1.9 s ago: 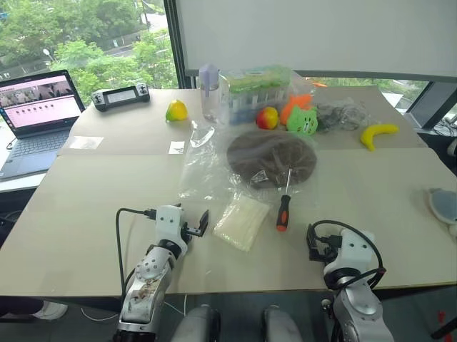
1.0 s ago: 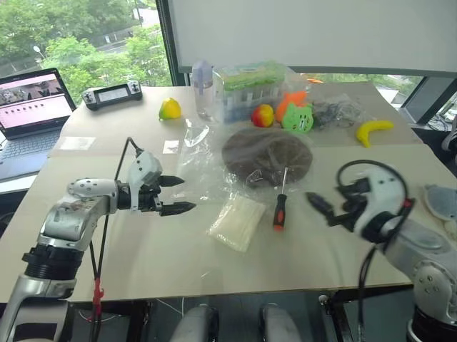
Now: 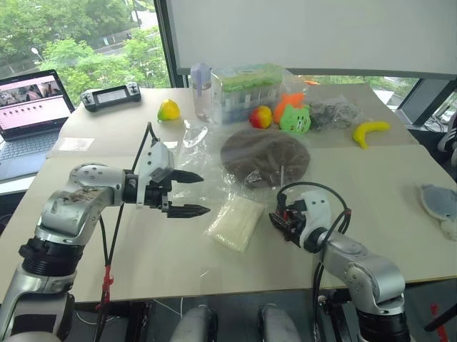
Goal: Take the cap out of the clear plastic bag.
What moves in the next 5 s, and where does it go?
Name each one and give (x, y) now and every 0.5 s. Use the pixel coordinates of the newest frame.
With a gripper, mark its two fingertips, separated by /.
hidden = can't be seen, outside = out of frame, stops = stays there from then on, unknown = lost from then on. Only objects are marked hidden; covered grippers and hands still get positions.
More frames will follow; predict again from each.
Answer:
black and orange screwdriver: (281, 199) (323, 192) (438, 191) (424, 203) (427, 204) (428, 204) (428, 204) (428, 204) (428, 204) hidden (428, 204)
packet of white zip ties: (238, 222) (238, 222) (238, 222) (238, 222) (238, 222) (238, 222) (238, 222) (240, 219) (248, 212) (357, 192) (390, 207)
left gripper: (211, 209)/(204, 180) (212, 211)/(205, 180) (220, 213)/(213, 184) (228, 212)/(219, 182) (231, 212)/(223, 181) (223, 209)/(215, 179) (213, 209)/(206, 180) (212, 203)/(206, 172) (218, 189)/(211, 155) (237, 172)/(229, 136) (243, 170)/(236, 133)
right gripper: (270, 214)/(284, 208) (316, 206)/(322, 202) (435, 210)/(443, 206) (424, 215)/(433, 210) (413, 215)/(436, 207) (324, 212)/(347, 196) (243, 225)/(261, 203) (232, 224)/(243, 210) (243, 214)/(248, 209) (349, 192)/(352, 188) (382, 209)/(384, 204)

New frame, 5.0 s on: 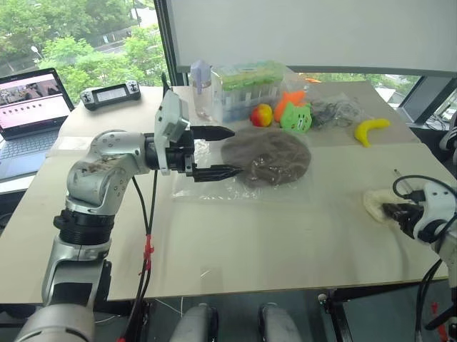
brown cap: (268, 157) (268, 157) (268, 157) (268, 157) (276, 158) (283, 158) (278, 155) (273, 152) (283, 187) (263, 180) (243, 164)
clear plastic bag: (247, 162) (247, 162) (247, 162) (247, 162) (255, 162) (261, 161) (256, 155) (251, 149) (262, 182) (242, 174) (223, 157)
left gripper: (243, 170)/(236, 133) (240, 184)/(233, 149) (231, 199)/(224, 167) (245, 220)/(243, 185) (253, 208)/(255, 179) (269, 201)/(273, 179) (265, 187)/(266, 173) (261, 173)/(260, 168) (260, 188)/(259, 185) (235, 182)/(234, 179) (205, 171)/(208, 154)
right gripper: (382, 209)/(384, 204) (358, 176)/(388, 167) (303, 187)/(328, 178) (288, 199)/(311, 188) (287, 224)/(310, 206) (299, 252)/(321, 227) (322, 251)/(347, 226) (345, 250)/(373, 226) (343, 246)/(372, 224) (340, 245)/(367, 223) (336, 246)/(362, 224)

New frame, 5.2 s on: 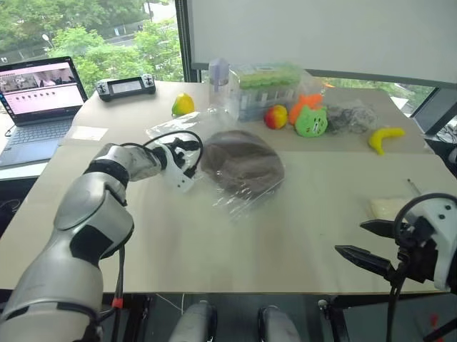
left gripper: (196, 170)/(201, 145) (206, 187)/(209, 158) (259, 217)/(269, 187) (262, 197)/(266, 167) (264, 186)/(265, 153) (277, 202)/(274, 171) (266, 204)/(262, 178) (269, 200)/(263, 171) (274, 206)/(270, 179) (269, 201)/(264, 177) (262, 187)/(256, 165)
right gripper: (334, 247)/(360, 225) (331, 234)/(356, 212) (322, 239)/(348, 219) (324, 239)/(350, 219) (325, 237)/(352, 218) (321, 239)/(347, 220) (318, 244)/(343, 224) (318, 246)/(342, 225) (318, 246)/(342, 226) (317, 250)/(341, 230) (318, 249)/(342, 229)

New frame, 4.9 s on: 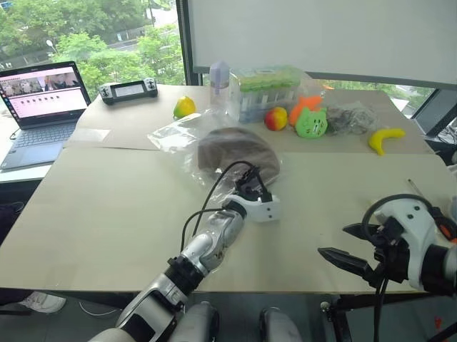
brown cap: (239, 160) (236, 157) (235, 157) (235, 156) (233, 154) (233, 155) (231, 155) (231, 156) (242, 160) (279, 176) (336, 152)
clear plastic bag: (220, 154) (219, 150) (219, 150) (219, 149) (216, 146) (215, 146) (213, 145) (212, 146) (217, 150) (226, 159) (226, 159)
left gripper: (264, 191)/(258, 167) (251, 170)/(248, 157) (249, 166)/(246, 160) (244, 160)/(242, 157) (242, 135)/(240, 132) (241, 127)/(238, 124) (240, 121)/(237, 118) (239, 119)/(237, 116) (240, 125)/(238, 122) (246, 142)/(244, 139) (243, 156)/(241, 153)
right gripper: (318, 249)/(342, 229) (317, 249)/(342, 229) (317, 245)/(342, 226) (313, 242)/(338, 223) (295, 227)/(318, 209) (280, 193)/(288, 180) (270, 182)/(266, 162) (259, 183)/(256, 166) (262, 179)/(260, 170) (299, 186)/(300, 180) (360, 168)/(362, 160)

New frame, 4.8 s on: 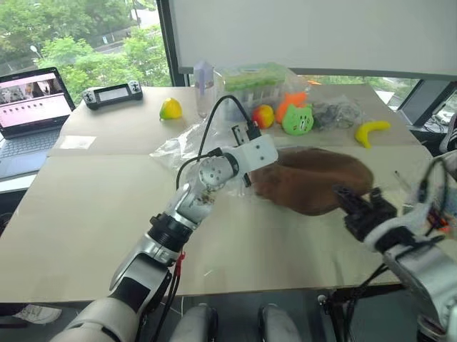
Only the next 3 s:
brown cap: (311, 181) (372, 110) (344, 110) (305, 148) (303, 161) stops
clear plastic bag: (226, 157) (225, 163) (225, 167) (223, 168) (219, 169) (218, 172) (220, 174)
left gripper: (246, 146)/(244, 143) (237, 170)/(235, 168) (234, 182)/(232, 179) (232, 182)/(229, 178) (236, 192)/(225, 174) (237, 181)/(222, 159) (197, 183)/(171, 172)
right gripper: (333, 192)/(335, 186) (400, 130)/(403, 122) (367, 127)/(370, 119) (335, 176)/(334, 164) (357, 210)/(382, 201) (348, 212)/(380, 203) (357, 191)/(392, 192)

